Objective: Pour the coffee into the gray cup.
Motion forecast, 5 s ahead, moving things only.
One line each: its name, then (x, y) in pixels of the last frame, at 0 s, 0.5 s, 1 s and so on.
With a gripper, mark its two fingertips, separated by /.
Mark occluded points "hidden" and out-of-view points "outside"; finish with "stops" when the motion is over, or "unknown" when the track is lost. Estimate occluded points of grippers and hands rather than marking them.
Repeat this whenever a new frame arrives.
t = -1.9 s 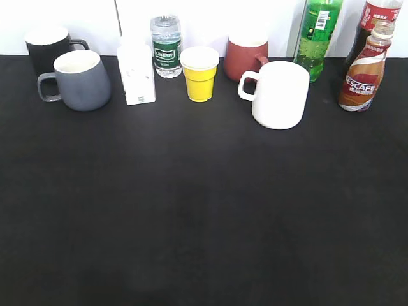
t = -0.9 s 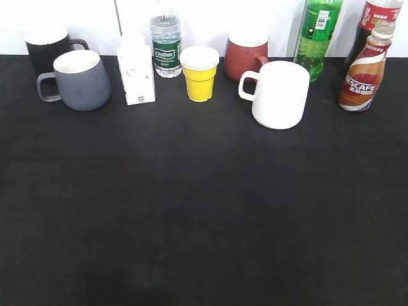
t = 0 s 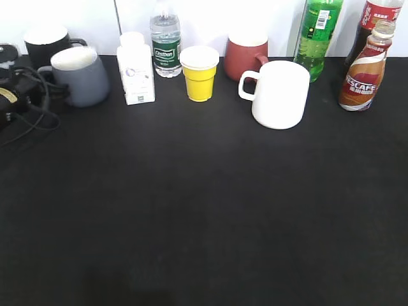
gray mug: (76, 76) (65, 81) (59, 103) (59, 107) (59, 107) (71, 115) (86, 125) (125, 161) (132, 177) (135, 189) (135, 190)
Nescafe coffee bottle: (365, 69) (365, 69) (365, 69) (367, 68) (368, 67) (348, 44) (324, 17) (218, 50) (198, 72) (191, 91) (191, 91)
robot's left gripper: (62, 79)/(66, 79) (49, 77)/(51, 77) (48, 84)/(50, 86) (48, 84)/(51, 86) (48, 84)/(51, 86) (48, 84)/(51, 86) (70, 95)/(73, 97) (127, 133)/(129, 136) (133, 147)/(135, 149) (139, 151)/(140, 154) (139, 152)/(140, 155)
robot's right gripper: outside outside outside (379, 69)/outside (339, 86)/(373, 86) (334, 83)/(359, 82) (296, 26)/(327, 14) (190, 83)/(209, 47) (177, 93)/(186, 50) (180, 88)/(184, 47) (183, 81)/(185, 41)

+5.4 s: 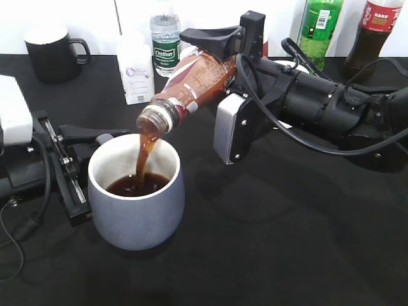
gray mug: (135, 191) (134, 184) (133, 177) (121, 152) (84, 99) (74, 84) (64, 75) (71, 74) stops
Nescafe coffee bottle: (191, 89) (192, 78) (192, 68) (201, 50) (217, 35) (217, 35) (224, 27) (245, 21) (342, 39) (376, 52) (368, 61)
robot's left gripper: (139, 152)/(140, 155) (139, 152)/(140, 155) (135, 145)/(137, 147) (120, 122)/(122, 124) (44, 99)/(47, 99) (56, 76)/(58, 76) (31, 105)/(52, 108) (26, 91)/(50, 94) (60, 110)/(83, 119) (59, 129)/(81, 138) (59, 129)/(81, 137)
robot's right gripper: (184, 75)/(185, 35) (184, 72)/(185, 32) (182, 71)/(186, 30) (172, 70)/(195, 36) (179, 66)/(205, 44) (179, 67)/(205, 46) (186, 59)/(213, 40) (214, 38)/(243, 26) (360, 44)/(390, 43) (331, 86)/(356, 84) (344, 98)/(377, 96)

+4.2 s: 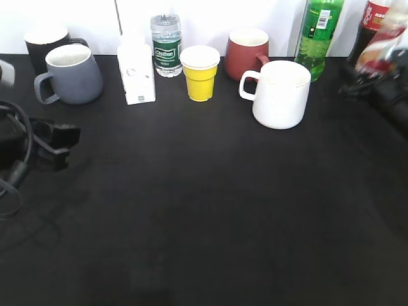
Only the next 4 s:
Nescafe coffee bottle: (381, 47) (373, 56) (365, 65) (361, 70) stops
robot's left gripper: (59, 128)/(81, 137) (59, 129)/(81, 138) (54, 116)/(77, 125) outside outside outside outside outside outside
robot's right gripper: (342, 76)/(369, 74) (328, 89)/(357, 86) (362, 97)/(398, 94) (382, 170)/outside outside outside outside stops

